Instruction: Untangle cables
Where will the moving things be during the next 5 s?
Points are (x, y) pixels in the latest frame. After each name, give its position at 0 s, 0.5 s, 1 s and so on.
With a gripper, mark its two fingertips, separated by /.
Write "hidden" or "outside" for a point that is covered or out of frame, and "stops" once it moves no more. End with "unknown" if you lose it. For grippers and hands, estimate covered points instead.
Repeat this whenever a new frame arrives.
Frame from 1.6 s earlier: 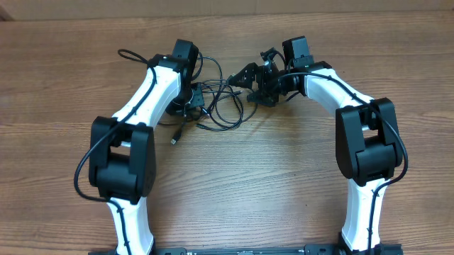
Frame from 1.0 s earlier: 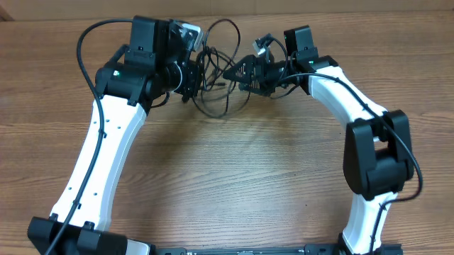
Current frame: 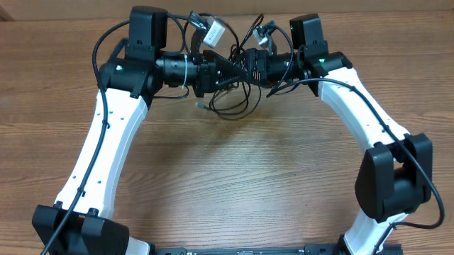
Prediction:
black cable with white-tipped plug: (233, 74) (237, 73) (237, 77) (235, 85) (237, 91) (219, 97) (223, 94) (224, 84) (225, 72) (224, 71) (222, 71)
black cable with silver plug: (233, 86) (243, 88) (253, 98) (257, 112) (254, 118) stops
thin black cable with black plugs: (233, 92) (243, 92) (250, 96) (251, 103) (249, 109) (244, 107) (243, 106) (245, 105) stops
robot's left gripper: (245, 74)/(245, 74) (230, 67)/(230, 67) (206, 59)/(206, 59) (200, 57)/(200, 57) (199, 57)/(199, 57) (197, 63)/(197, 63) (196, 61)/(196, 61) (196, 46)/(196, 46) (192, 36)/(192, 37) stops
robot's right gripper: (224, 72)/(239, 76) (230, 79)/(252, 86) (246, 84)/(274, 91) (250, 84)/(279, 91) (263, 88)/(263, 88) (262, 85)/(262, 85) (247, 80)/(273, 87) (254, 80)/(278, 87) (247, 58)/(264, 55) (248, 48)/(259, 35) (252, 55)/(248, 25)

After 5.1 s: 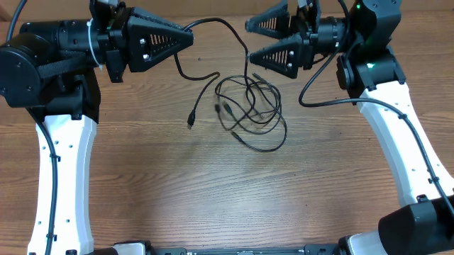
black cable with white-tipped plug: (221, 71) (228, 73) (234, 77) (238, 80) (242, 83) (246, 85) (251, 88) (249, 87) (249, 87) (250, 88) (260, 83)
robot's left gripper: (189, 37)/(189, 37) (189, 37)/(189, 37) (193, 39)/(193, 39) (205, 44)/(205, 44) (209, 40)/(209, 40) (213, 44)/(213, 44) (223, 53)/(222, 54) (230, 56)/(229, 57) (229, 56)/(229, 57) (231, 57)/(230, 58) (231, 63)/(231, 66)
robot's right gripper: (251, 58)/(246, 27) (236, 63)/(230, 43) (239, 57)/(232, 34) (233, 48)/(229, 33) (232, 40)/(231, 35) (233, 33)/(233, 33) (233, 28)/(233, 27) (233, 25)/(233, 25) (238, 60)/(229, 37) (238, 51)/(238, 51) (237, 33)/(237, 33)

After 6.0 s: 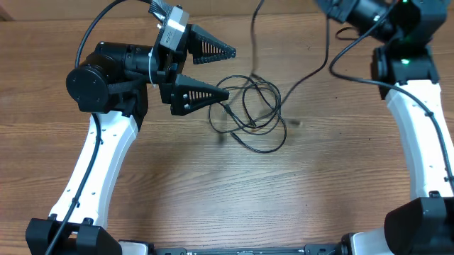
black cable with white-tipped plug: (284, 71) (348, 55) (330, 60) (325, 94) (324, 101) (324, 101) (324, 101) (322, 101) (323, 96) (326, 88) (328, 79)
robot's left gripper: (233, 54)/(227, 93) (233, 54)/(227, 93) (207, 60)/(209, 41) (185, 65)/(203, 53) (160, 63)/(186, 48) stops
robot's right gripper: outside outside outside outside (345, 23)/(345, 23) (318, 64)/(321, 65) (314, 87)/(336, 93) (336, 110)/(349, 111) (338, 108)/(344, 108) (340, 109)/(341, 109) (364, 74)/(364, 74)

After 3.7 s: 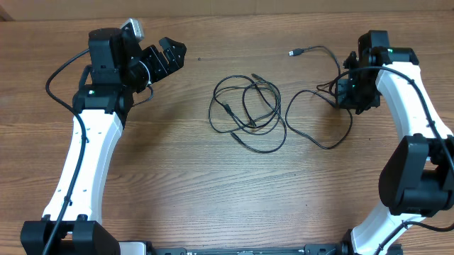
black cable with white-tipped plug: (321, 101) (324, 92) (327, 84) (363, 73) (419, 70) (428, 82) stops
robot's right gripper: (338, 106)/(347, 106) (335, 110)/(345, 110) (341, 103)/(341, 103) (402, 53)/(402, 53) outside outside (432, 49)/outside (335, 50)/(368, 54) (258, 98)/(285, 92) (229, 133)/(253, 120) (224, 136)/(246, 122)

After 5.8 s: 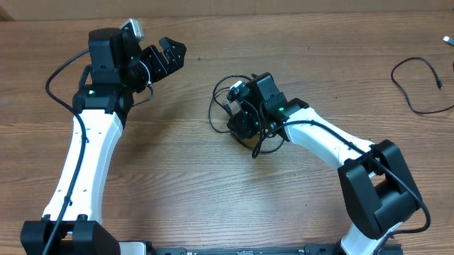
black cable with silver plug: (252, 115) (252, 113) (248, 98) (259, 64) (270, 72) (266, 75) (276, 75) (336, 63) (339, 86) (306, 84) (267, 73)
thin black cable with black plugs: (245, 108) (245, 108) (241, 112) (246, 108) (272, 127) (263, 129) (267, 123) (325, 82) (334, 103) (317, 108) (296, 105)
robot's right gripper: (231, 126)/(245, 114) (238, 124)/(238, 124) (245, 58)/(245, 58) (283, 22)/(283, 22) (290, 7)/(290, 7) outside outside outside outside (217, 24)/(217, 24) (272, 14)/(272, 14)

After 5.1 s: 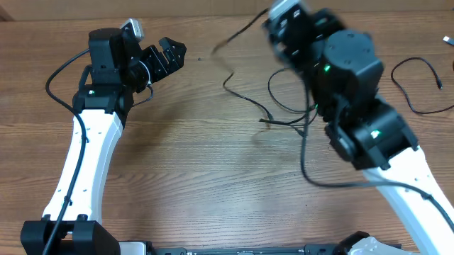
black cable with silver plug: (259, 71) (328, 85) (379, 96) (357, 96) (335, 96) (369, 85) (404, 112) (417, 119) (412, 125) (411, 129) (411, 129)
thin black cable with black plugs: (292, 105) (297, 100) (301, 98) (298, 108) (295, 118) (294, 122) stops
robot's right gripper: (308, 3)/(308, 3) outside outside outside outside outside outside outside outside outside (416, 38)/(447, 51)

